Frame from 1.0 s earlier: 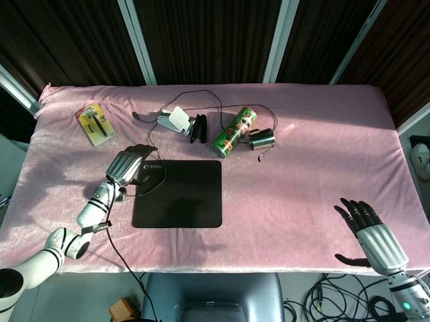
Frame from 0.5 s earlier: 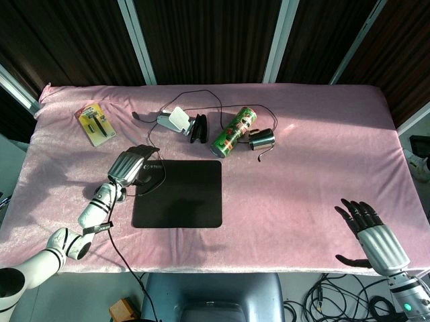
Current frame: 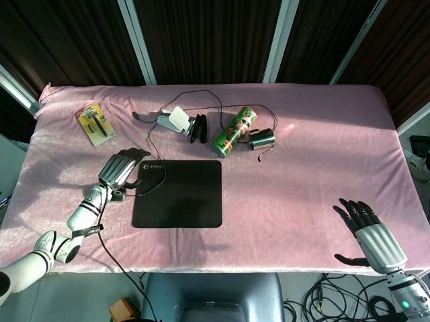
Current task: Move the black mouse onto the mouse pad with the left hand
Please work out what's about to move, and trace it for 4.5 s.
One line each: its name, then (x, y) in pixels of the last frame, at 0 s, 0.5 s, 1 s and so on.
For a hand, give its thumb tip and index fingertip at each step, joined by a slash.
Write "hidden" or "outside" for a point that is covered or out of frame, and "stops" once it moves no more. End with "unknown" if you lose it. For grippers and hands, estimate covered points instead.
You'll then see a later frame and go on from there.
black wired mouse: (111, 193) (111, 193) (111, 193) (111, 193) (111, 193) (114, 191) (144, 197) (183, 204) (177, 198) (176, 197)
left robot hand: (141, 180)/(150, 154) (115, 196)/(125, 166) (107, 200)/(116, 168) (105, 202)/(114, 170) (105, 202)/(114, 174) (107, 199)/(112, 180) (136, 207)/(142, 186) (175, 213)/(182, 192) (168, 209)/(179, 183) (145, 210)/(157, 178)
right robot hand: (335, 256)/(333, 207) (332, 256)/(328, 208) (331, 259)/(326, 210) (330, 261)/(323, 212) (329, 261)/(322, 213) (329, 261)/(322, 213) (331, 262)/(323, 213) stops

